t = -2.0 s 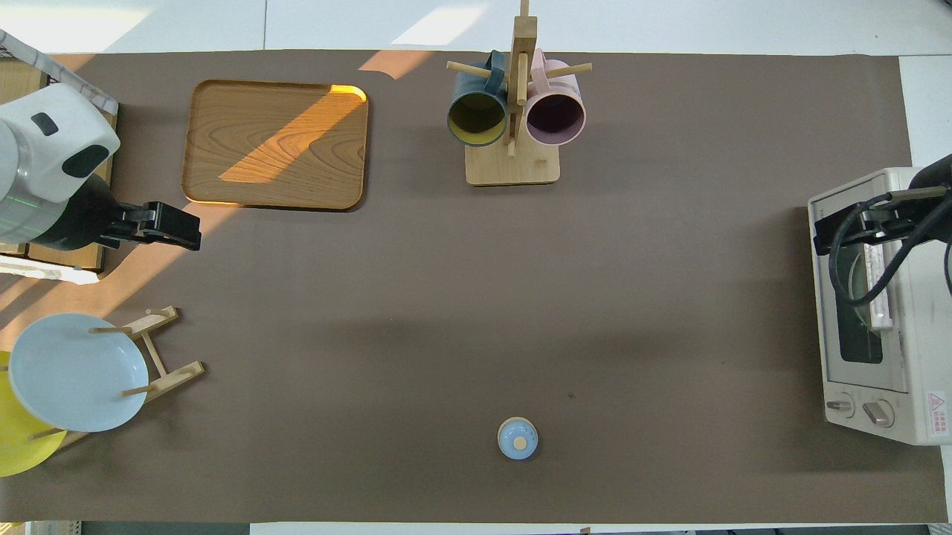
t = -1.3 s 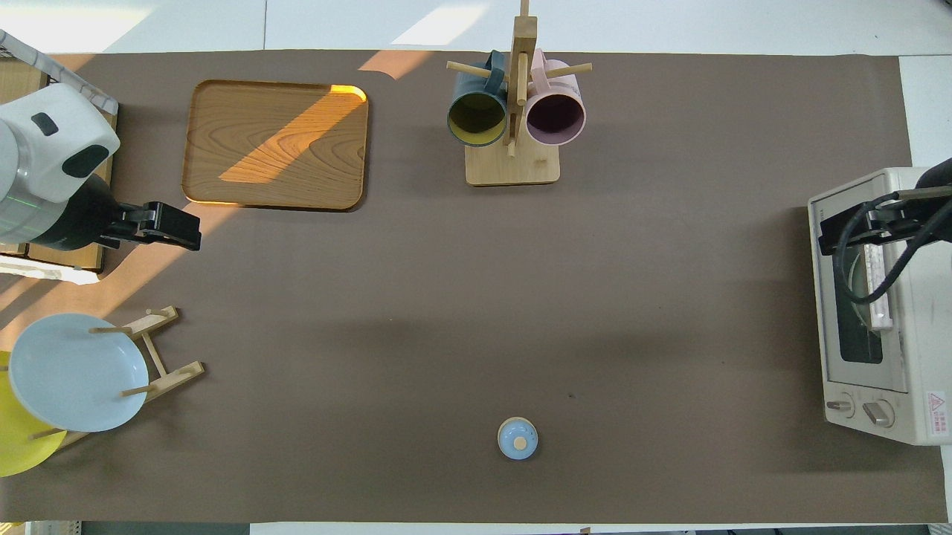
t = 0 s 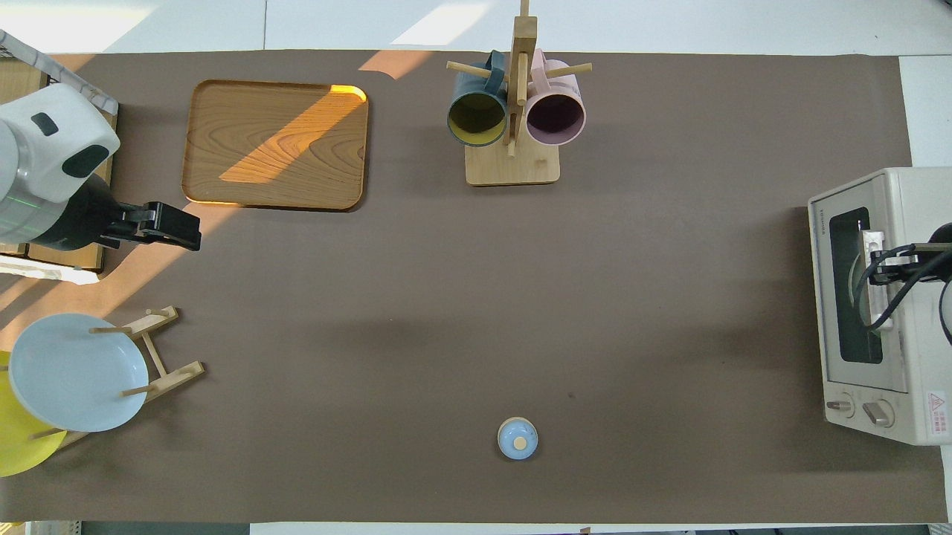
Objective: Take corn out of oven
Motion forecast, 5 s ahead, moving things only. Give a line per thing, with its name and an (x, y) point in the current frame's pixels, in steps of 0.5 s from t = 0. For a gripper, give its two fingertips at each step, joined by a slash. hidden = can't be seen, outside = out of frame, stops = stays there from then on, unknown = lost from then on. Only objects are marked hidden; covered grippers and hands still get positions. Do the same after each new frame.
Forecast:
toaster oven door: (858, 282) (858, 282) (846, 283) (814, 285) (786, 288) (773, 290) stops
robot's right gripper: (877, 275)/(876, 275) (875, 280)/(875, 280) (864, 282)/(863, 282) (797, 283)/(797, 283) (733, 276)/(732, 276) (712, 277)/(712, 277) (686, 255)/(686, 255) (792, 263)/(757, 262) (799, 282)/(778, 283) (744, 271)/(741, 272) (637, 264)/(635, 265)

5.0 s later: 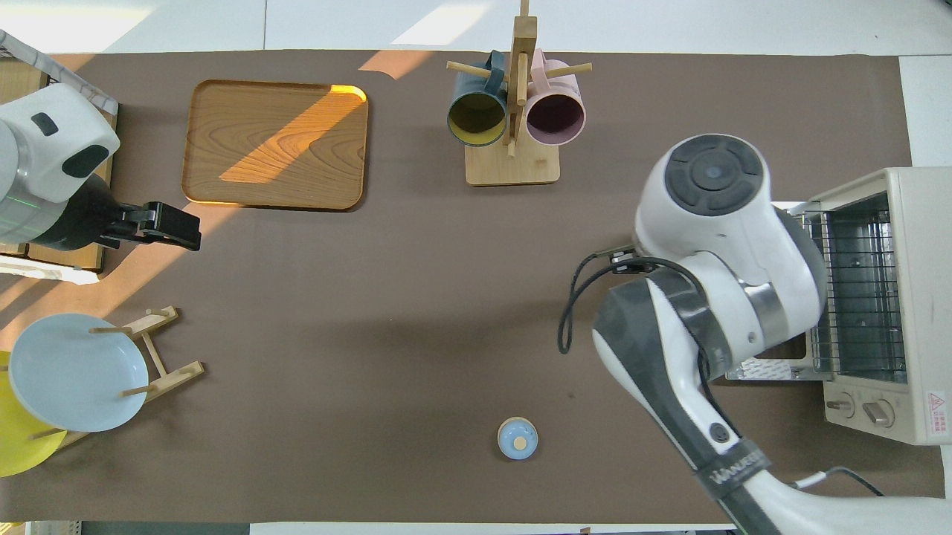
toaster oven door: (772, 290) (772, 290) (772, 290) (772, 290) (772, 290) (774, 290) (795, 287) (858, 282) stops
pale green plate: hidden (540, 270) (519, 282) stops
yellow corn cob: hidden (561, 269) (519, 287) (510, 288) (506, 288) (506, 288) (508, 288) (510, 288) (506, 288) (476, 257) (307, 174)
robot's left gripper: (191, 238)/(115, 237) (191, 238)/(115, 237) (191, 238)/(115, 237) (194, 239)/(117, 237) (283, 250)/(210, 248) (453, 277)/(391, 274) (533, 279)/(479, 277) (531, 278)/(479, 276) (523, 281)/(488, 280) (492, 248)/(461, 249) (316, 165)/(282, 170)
robot's right gripper: (651, 264)/(649, 265) (497, 266)/(496, 266) (476, 272)/(462, 270) (560, 227)/(559, 227) (663, 262)/(662, 261) (707, 278)/(707, 278) (748, 270)/(747, 270) (886, 259)/(886, 259) (850, 241)/(834, 242) (868, 247)/(798, 254) (858, 245)/(785, 254)

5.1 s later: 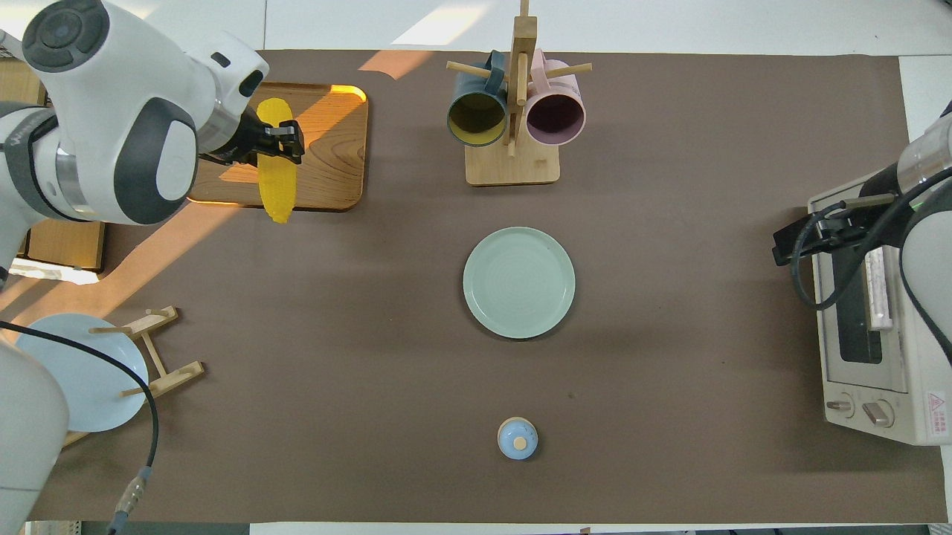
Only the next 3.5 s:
yellow corn cob: (277, 159) (271, 129) stops
robot's left gripper: (295, 154)/(262, 159) (282, 120)/(255, 124) (286, 120)/(259, 123) (279, 108)/(227, 113) (202, 139)/(132, 142) (143, 223)/(60, 227) (174, 264)/(95, 266) (162, 252)/(81, 255)
robot's right gripper: (854, 245)/(781, 255) (879, 260)/(804, 267) (880, 257)/(805, 264) (877, 255)/(802, 262) (877, 250)/(802, 258) stops

